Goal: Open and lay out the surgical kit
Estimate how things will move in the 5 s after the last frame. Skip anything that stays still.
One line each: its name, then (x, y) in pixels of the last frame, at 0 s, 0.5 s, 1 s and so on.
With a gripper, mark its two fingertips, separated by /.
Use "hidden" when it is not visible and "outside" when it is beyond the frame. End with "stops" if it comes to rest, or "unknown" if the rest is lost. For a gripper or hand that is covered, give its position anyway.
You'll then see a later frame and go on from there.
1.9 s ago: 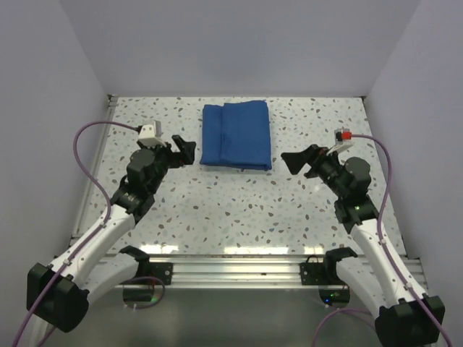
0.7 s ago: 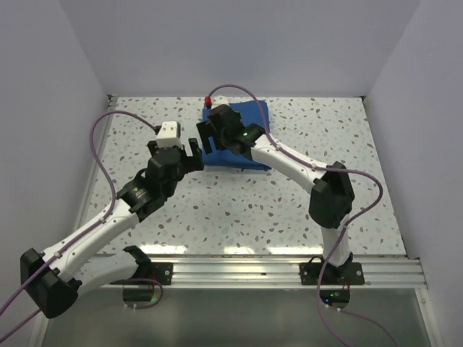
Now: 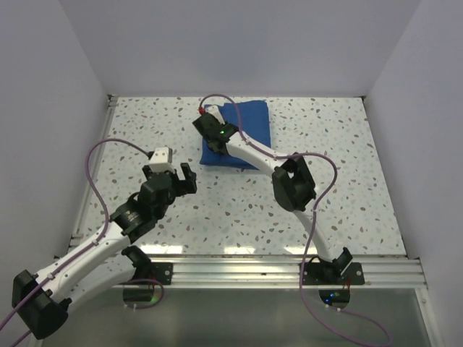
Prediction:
blue surgical drape: (236, 135) (236, 135) (245, 141) (260, 143) (269, 145) (269, 145) (269, 145) (269, 145) (269, 145) (249, 144) (241, 144)
robot's left gripper: (170, 174)/(194, 173) (172, 176)/(196, 175) (204, 143)/(227, 145) (238, 137)/(258, 145) (256, 146)/(273, 161) (248, 152)/(264, 166) (252, 156)/(267, 170) (251, 156)/(262, 166) (251, 153)/(251, 154) (157, 129)/(170, 125) (160, 137)/(182, 130)
robot's right gripper: (224, 145)/(232, 141) (230, 145)/(230, 144) (262, 135)/(263, 135) (313, 140)/(315, 140) (306, 152)/(330, 154) (306, 146)/(332, 151) (304, 147)/(330, 151) (303, 147)/(329, 152) (302, 147)/(328, 152) stops

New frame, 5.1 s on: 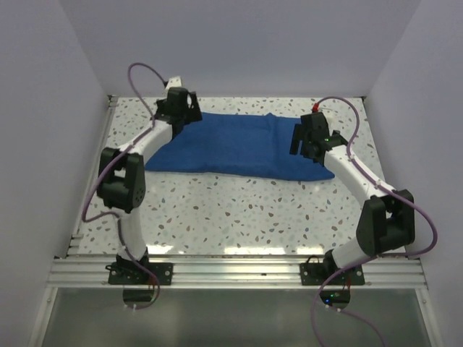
blue surgical drape: (241, 144) (241, 144) (241, 144) (241, 144) (241, 144) (241, 145) (241, 147) (240, 150) (239, 158) (239, 171) (238, 179)
steel tray with surgical instruments: hidden hidden hidden hidden hidden hidden hidden hidden hidden (238, 168) (238, 181)
robot's left gripper: (174, 119)/(196, 114) (181, 110)/(202, 108) (184, 120)/(198, 120) (187, 119)/(193, 119) (191, 118)/(191, 118) (191, 118)/(191, 118) (191, 116)/(191, 116) (189, 114)/(190, 114) (190, 137)/(190, 137) (190, 182)/(190, 182) (201, 215)/(201, 215)
robot's right gripper: (298, 150)/(324, 154) (297, 152)/(322, 156) (279, 127)/(303, 130) (259, 121)/(279, 125) (262, 119)/(269, 121) (266, 122)/(267, 122) (269, 120)/(270, 121) (270, 122)/(271, 122) (271, 141)/(271, 141) (282, 185)/(282, 185) (275, 209)/(292, 214)

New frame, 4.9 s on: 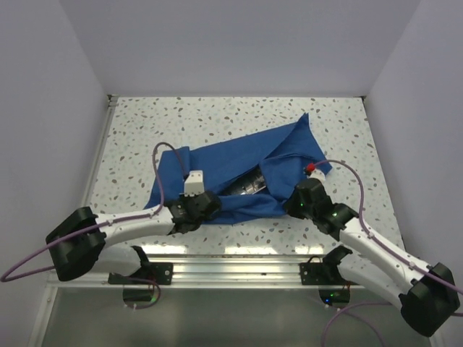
blue surgical drape: (239, 177) (235, 186) (231, 200) (229, 206) stops
robot's left gripper: (199, 208)/(199, 208) (208, 210)/(208, 210) (229, 276)/(229, 276) (235, 279)/(249, 305) (205, 213)/(232, 222) (177, 191)/(202, 193) (214, 190)/(233, 202) (220, 196)/(237, 207) (222, 201)/(237, 212) (229, 207)/(229, 207) (211, 172)/(211, 172)
robot's right gripper: (284, 206)/(284, 206) (270, 196)/(292, 202) (274, 160)/(298, 165) (258, 168)/(282, 171) (248, 171)/(272, 172) (252, 176)/(277, 177) (255, 176)/(280, 177) stops

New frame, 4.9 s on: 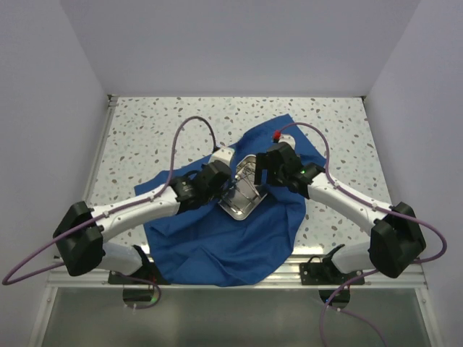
blue surgical drape: (229, 206) (228, 205) (227, 205) (227, 205) (228, 205) (234, 206) (241, 207) (241, 207) (242, 205) (248, 198) (249, 197)
steel tray with surgical instruments: (242, 187) (242, 187) (242, 187) (244, 188) (245, 189) (245, 189) (245, 189) (245, 189) (245, 187) (246, 175) (247, 174)
robot's left gripper: (216, 183)/(216, 183) (156, 158)/(181, 155) (166, 177)/(191, 174) (170, 180)/(195, 179) (172, 181)/(196, 180) (174, 181)/(198, 180) (181, 178)/(202, 176) (206, 166)/(209, 166) (214, 161)/(214, 161) (220, 139)/(220, 139) (216, 123)/(221, 123)
robot's right gripper: (257, 177)/(281, 178) (256, 177)/(281, 177) (255, 181)/(280, 180) (271, 181)/(275, 180) (288, 173)/(290, 173) (327, 184)/(353, 199) (279, 156)/(291, 159) (275, 139)/(276, 139) (272, 138)/(273, 138) (277, 128)/(277, 128) (286, 117)/(294, 126)

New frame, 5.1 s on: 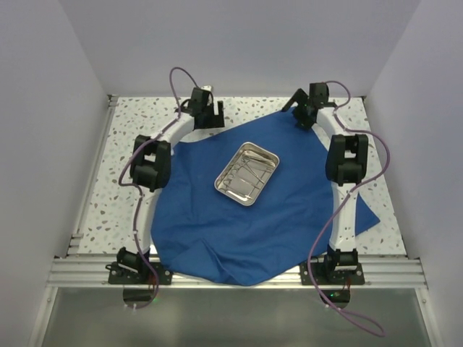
blue surgical drape: (250, 197) (250, 197) (250, 197) (252, 192) (253, 184) (248, 179) (248, 179) (248, 179) (245, 172) stops
steel tray with surgical instruments: (247, 173) (247, 173) (247, 173) (248, 167) (247, 157) (247, 151) (247, 151) (247, 151) (245, 144) stops
robot's left gripper: (205, 127)/(223, 125) (207, 131)/(223, 133) (225, 141)/(228, 142) (229, 135)/(229, 135) (233, 122)/(233, 122) (212, 94)/(231, 94) (180, 107)/(203, 106) (186, 128)/(186, 128) (189, 116)/(193, 116) (149, 103)/(170, 98) (149, 126)/(164, 122)
robot's right gripper: (282, 113)/(297, 126) (283, 113)/(297, 126) (283, 113)/(297, 126) (284, 113)/(298, 127) (285, 116)/(298, 130) (282, 110)/(299, 121) (279, 109)/(298, 119) (282, 118)/(300, 127) (289, 119)/(307, 129) stops

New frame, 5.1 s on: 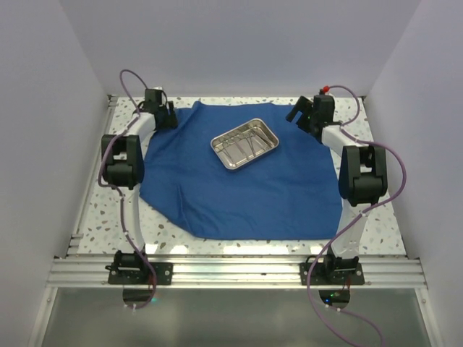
robot's left gripper: (159, 128)/(174, 125) (166, 129)/(181, 128) (163, 123)/(180, 124) (157, 118)/(172, 118) (173, 120)/(186, 120) (169, 123)/(181, 122) (176, 122)/(176, 122) (167, 127)/(167, 127) (156, 107)/(156, 107) (130, 133)/(151, 126) (158, 161)/(181, 155)

